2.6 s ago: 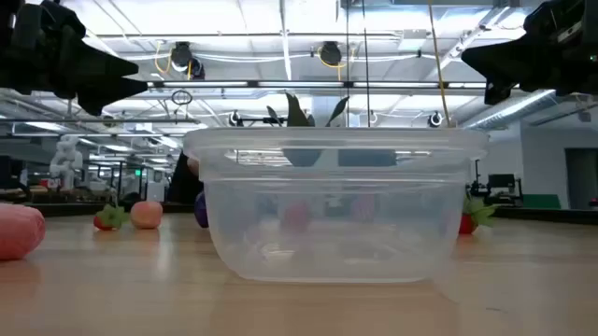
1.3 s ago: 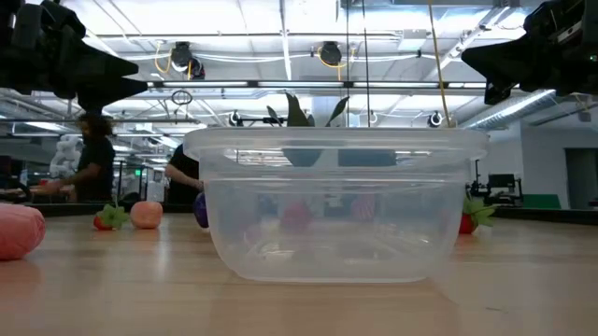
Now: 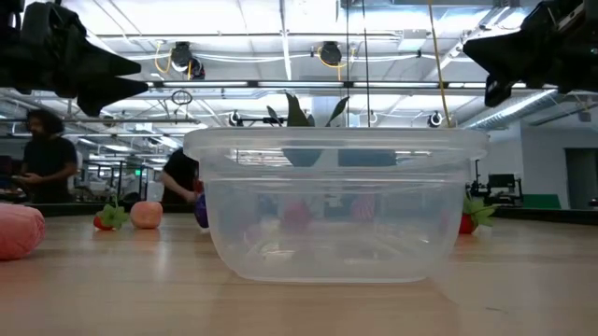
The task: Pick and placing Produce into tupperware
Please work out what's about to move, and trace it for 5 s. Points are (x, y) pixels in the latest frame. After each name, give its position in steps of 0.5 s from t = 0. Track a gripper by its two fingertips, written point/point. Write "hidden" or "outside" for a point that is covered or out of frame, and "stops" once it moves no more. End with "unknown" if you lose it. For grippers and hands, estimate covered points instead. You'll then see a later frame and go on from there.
robot's left gripper: (149, 85)/(141, 67) (149, 69)/(140, 47) (152, 7)/outside outside (179, 90)/(196, 94) (204, 129)/(210, 140) (212, 143)/(222, 145) (207, 148)/(228, 148) (216, 152)/(238, 150) (215, 152)/(239, 149) (210, 154)/(247, 151)
robot's right gripper: (464, 62)/(464, 62) (467, 47)/(467, 47) outside outside outside stops

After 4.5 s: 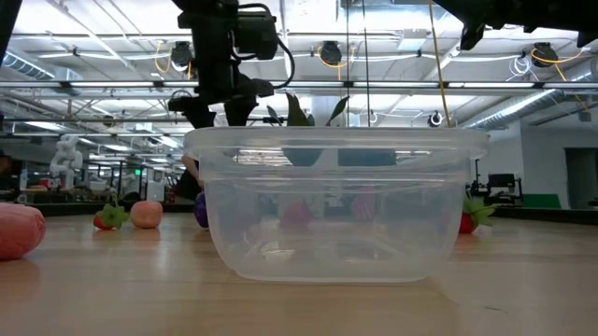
robot's left gripper: (215, 152)/(239, 149) (210, 154)/(247, 151) (230, 179)/(271, 174) (218, 190)/(262, 188) (218, 191)/(261, 189) (222, 193)/(264, 190) (222, 193)/(265, 191) (223, 193)/(264, 192) (214, 206)/(256, 206) (222, 217)/(263, 213) (221, 217)/(263, 212)

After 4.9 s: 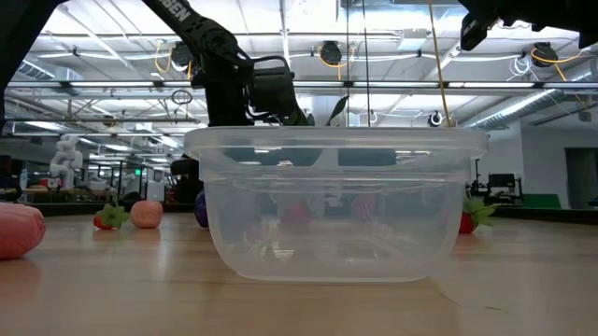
red toy tomato: (249, 210) (249, 210) (249, 208) (250, 206) (251, 203) (262, 148) (273, 90) (288, 29) (301, 0) hidden hidden
robot's left gripper: (221, 217)/(263, 212) (223, 217)/(262, 213) (232, 216)/(260, 213) (232, 216)/(260, 213) (239, 207)/(268, 201) (242, 157)/(271, 145) (278, 114)/(308, 86) (305, 53)/(338, 3) (321, 12)/outside outside outside

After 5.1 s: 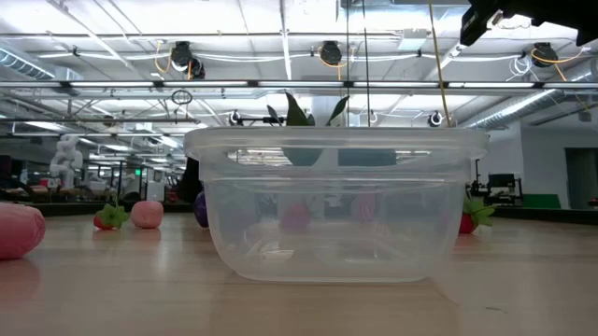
red toy tomato: hidden (280, 15) (277, 91) (295, 115) (298, 120) (300, 122) (303, 123) (306, 133) (308, 147) (311, 159) (312, 159)
robot's left gripper: outside (285, 58)/(325, 11) (281, 132)/(325, 99) (304, 158)/(350, 126) (306, 158)/(350, 126) (311, 157)/(354, 124) (311, 159)/(356, 128) (303, 165)/(352, 134) (310, 196)/(362, 170) stops

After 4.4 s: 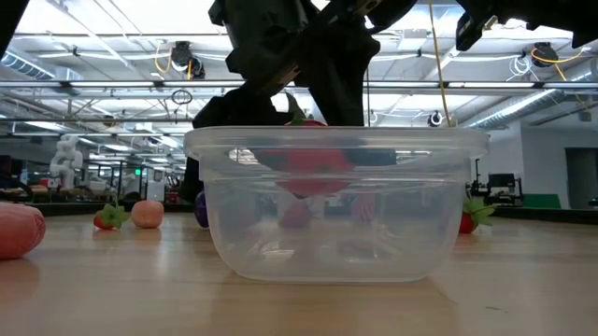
red toy tomato: (310, 159) (312, 159) (313, 159) (312, 159) (313, 159) (325, 167) (343, 200) (334, 202) (318, 203) (299, 203) (284, 203)
robot's left gripper: (308, 192)/(359, 166) (310, 191)/(360, 167) (313, 190)/(362, 165) (313, 190)/(362, 165) (310, 190)/(359, 166) (319, 189)/(369, 163) (313, 192)/(377, 158) (325, 124)/(386, 70) (246, 100)/(290, 66) (231, 114)/(254, 102) (217, 117)/(225, 114)

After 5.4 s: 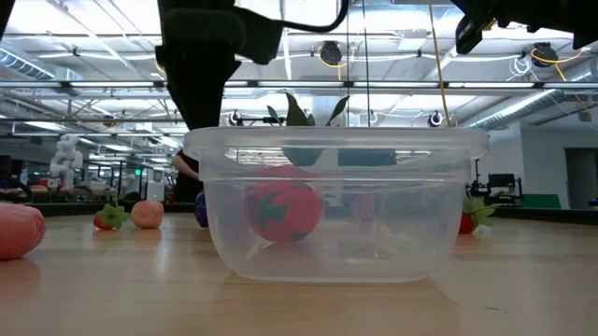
purple toy eggplant: (222, 209) (222, 209) (222, 209) (222, 209) (222, 209) (226, 209) (235, 208) stops
robot's left gripper: (206, 148)/(212, 150) (215, 170)/(219, 172) (221, 172)/(223, 174) (226, 173)/(225, 175) (231, 175)/(232, 174) (220, 201)/(216, 202) (221, 217)/(218, 218) (202, 217)/(198, 221) (225, 154)/(228, 149) (224, 151)/(230, 145) (242, 145)/(244, 139)
robot's right gripper: outside outside outside outside outside outside outside (435, 6)/(435, 6) stops

